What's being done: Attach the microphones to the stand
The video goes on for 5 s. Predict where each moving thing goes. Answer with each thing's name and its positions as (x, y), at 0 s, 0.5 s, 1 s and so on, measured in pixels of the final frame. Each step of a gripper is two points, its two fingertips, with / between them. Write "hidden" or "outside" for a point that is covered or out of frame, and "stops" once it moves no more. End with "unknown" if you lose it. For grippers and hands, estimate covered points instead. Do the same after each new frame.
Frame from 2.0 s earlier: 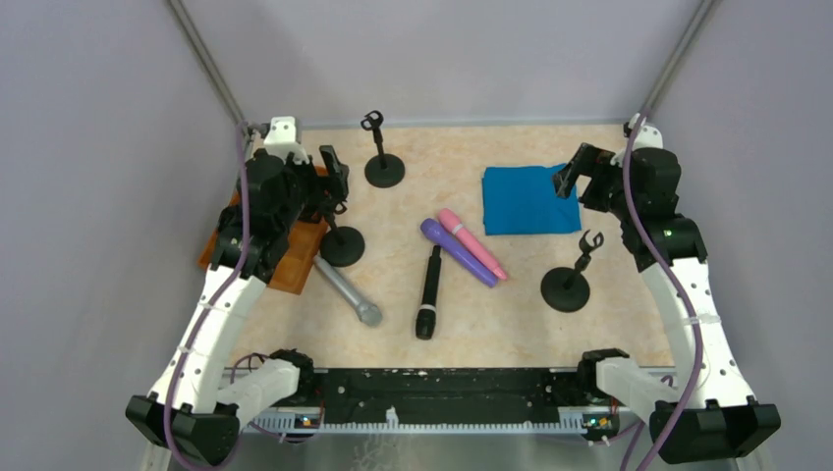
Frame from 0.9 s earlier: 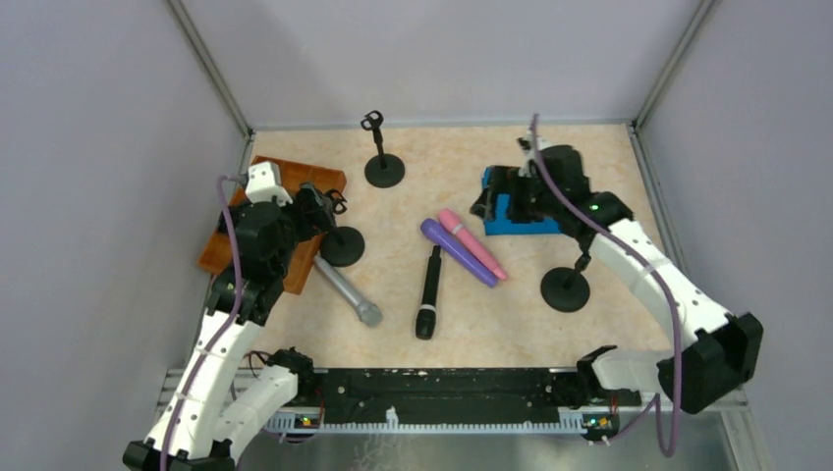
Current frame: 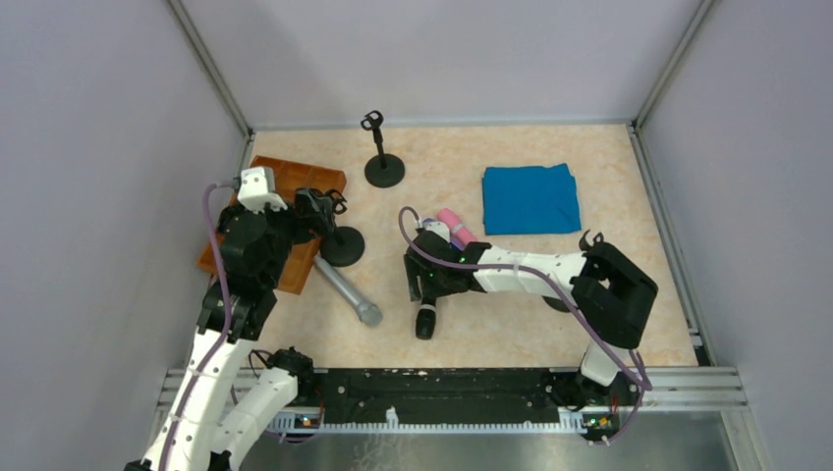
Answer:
black microphone: (429, 293) (428, 291) (430, 241) (431, 212) (424, 218) (427, 216) (428, 214) (426, 208) (411, 181) (408, 176) (408, 167)
robot's left gripper: (288, 204)/(328, 197) (283, 200)/(324, 194) (302, 159)/(342, 162) (375, 177)/(398, 186) (410, 192)/(429, 201) (417, 194)/(431, 201) (423, 198)/(433, 203) (425, 197)/(433, 201) (393, 169)/(404, 174) (399, 160)/(411, 164) (401, 154)/(413, 162)
robot's right gripper: (413, 294)/(438, 290) (426, 294)/(434, 292) (417, 242)/(427, 238) (422, 217)/(431, 212) (415, 227)/(424, 219) (425, 226)/(433, 216) (433, 228)/(440, 217) (431, 235)/(456, 199) (452, 196)/(489, 184) (433, 216)/(465, 211) (447, 208)/(462, 213)

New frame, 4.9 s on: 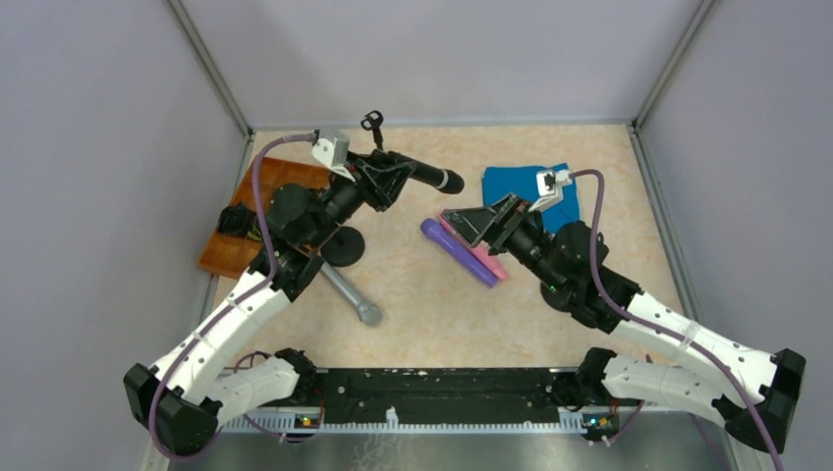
black microphone: (409, 168) (402, 160) (403, 166) (409, 163) (419, 151) (458, 147) (439, 164) (432, 169) (433, 173) stops
robot's left gripper: (402, 155)/(414, 162) (397, 147)/(410, 158) (400, 155)/(412, 167) (397, 161)/(409, 174) (390, 169)/(419, 202) (388, 173)/(418, 201) (404, 170)/(431, 204) (429, 188)/(442, 212) (430, 195)/(438, 208) (429, 201)/(437, 213) (424, 200)/(432, 212)
robot's right gripper: (446, 210)/(463, 214) (444, 180)/(436, 200) (445, 155)/(426, 174) (436, 153)/(430, 158) (448, 137)/(442, 140) (466, 143)/(469, 142) (438, 162)/(443, 158) (429, 172)/(433, 169) (428, 176)/(439, 166) (424, 171)/(431, 161) (416, 176)/(420, 171)

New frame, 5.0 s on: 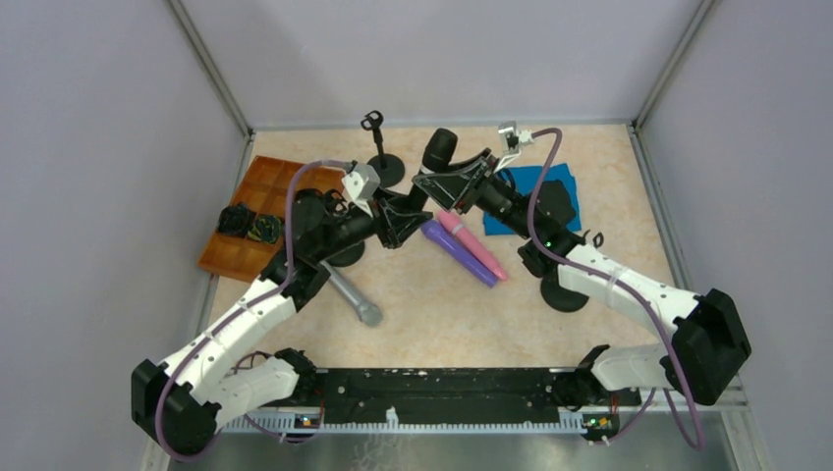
black microphone: (428, 177) (445, 187) (462, 198) (465, 207) (462, 216) (460, 220) (469, 216) (477, 213) (459, 188) (443, 192) (438, 185)
black microphone stand: (340, 233) (340, 233) (340, 233) (340, 233) (340, 232) (341, 232) (358, 236) (403, 263) (418, 278) stops
robot's left gripper: (423, 200)/(432, 212) (363, 191)/(398, 208) (330, 228)/(368, 224) (322, 240)/(360, 232) (302, 235)/(334, 225) (317, 214)/(338, 212) (344, 216)/(352, 217) (396, 236)/(403, 241) (418, 257)/(424, 264) (425, 257)/(431, 264) (426, 256)/(434, 266)
robot's right gripper: (416, 176)/(420, 172) (435, 178)/(443, 173) (456, 189)/(466, 185) (455, 196)/(465, 192) (449, 210)/(459, 204) (448, 212)/(457, 206) (454, 210)/(463, 204) (469, 205)/(478, 198) (447, 184)/(455, 174) (430, 191)/(438, 182) (423, 182)/(431, 173)

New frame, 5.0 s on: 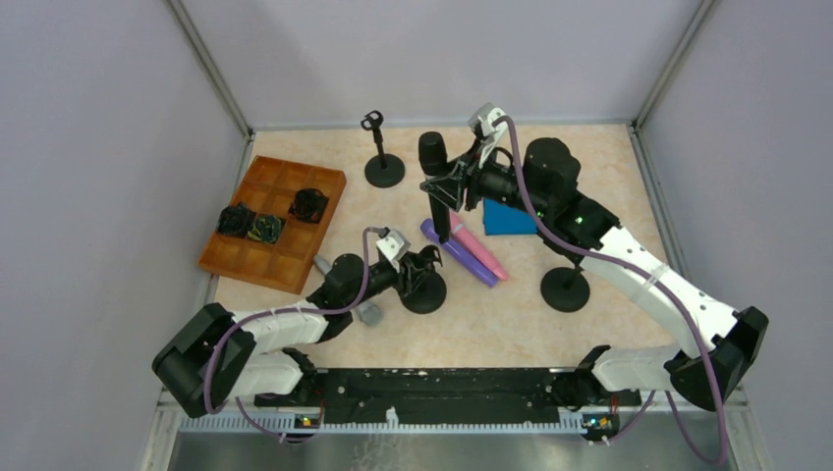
black microphone: (437, 185) (430, 191) (426, 199) (430, 211) (440, 212) (446, 213) (448, 217) (452, 222) (452, 223) (449, 229) (446, 228)
black microphone stand: (423, 281) (426, 283) (429, 285) (432, 285) (436, 287) stops
robot's left gripper: (426, 256)/(434, 266) (424, 252)/(436, 265) (429, 252)/(440, 266) (435, 253)/(446, 268) (446, 255)/(452, 264) stops
robot's right gripper: (423, 182)/(430, 173) (416, 186)/(423, 177) (411, 194)/(417, 186) (413, 208)/(419, 199) (425, 210)/(432, 200) (430, 209)/(437, 199) (434, 215)/(442, 204) (437, 220)/(445, 209) (439, 221)/(447, 211) (434, 230)/(442, 219) (434, 230)/(443, 220)

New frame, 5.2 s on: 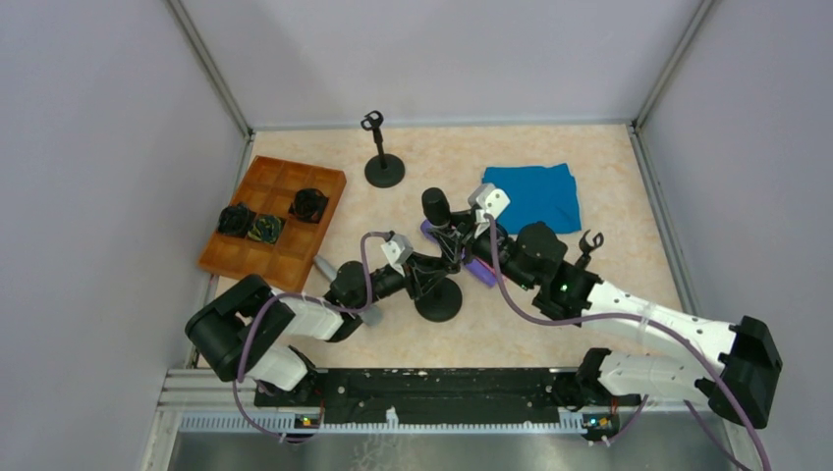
black microphone: (444, 228) (438, 228) (434, 229) (426, 230) (412, 229) (401, 229) (394, 229) (391, 228) (386, 227) stops
black microphone stand: (439, 290) (438, 290) (433, 290) (426, 289) (415, 288) (409, 285) (404, 283) (400, 282) stops
robot's left gripper: (444, 259)/(449, 267) (439, 259)/(445, 266) (433, 260)/(439, 266) (422, 259)/(429, 266) (408, 256)/(415, 262) (397, 254)/(404, 259) (390, 253)/(397, 258) (386, 250)/(393, 255) stops
robot's right gripper: (429, 231)/(438, 222) (423, 231)/(432, 222) (420, 233)/(429, 224) (411, 235)/(420, 225) (398, 235)/(406, 225) (385, 236)/(393, 226) (381, 237)/(388, 227) (378, 237)/(385, 227) (371, 236)/(379, 225) stops

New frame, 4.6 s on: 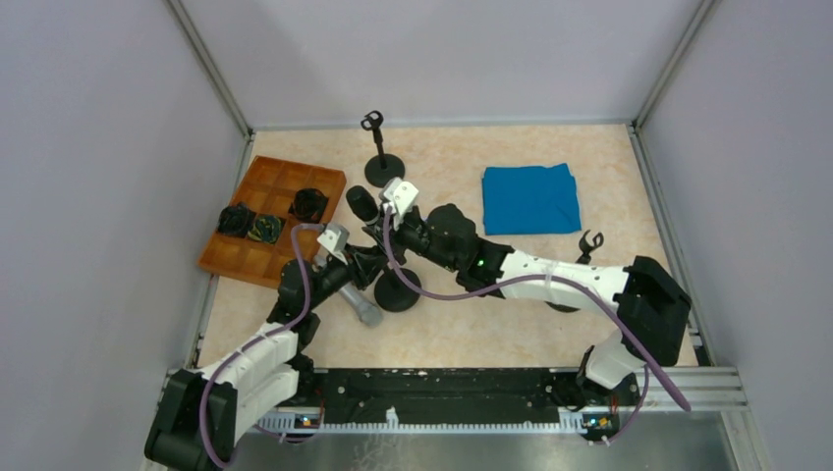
black microphone: (380, 225) (380, 226) (379, 228) (379, 229) (378, 231) (378, 233) (379, 236) (384, 239) (388, 240) stops
robot's left gripper: (382, 248)/(389, 253) (383, 249)/(390, 254) (384, 249)/(390, 254) (384, 249)/(391, 254) (388, 251)/(395, 257) (390, 251)/(396, 257) (390, 252)/(397, 258) (377, 241)/(404, 264) (376, 238)/(406, 262) (401, 255)/(405, 259) (401, 252)/(408, 258)
robot's right gripper: (367, 234)/(375, 224) (366, 237)/(373, 227) (366, 240)/(373, 230) (367, 241)/(374, 231) (370, 245)/(377, 234) (364, 245)/(370, 235) (365, 246)/(371, 235) (373, 248)/(381, 239) (376, 249)/(386, 241) stops

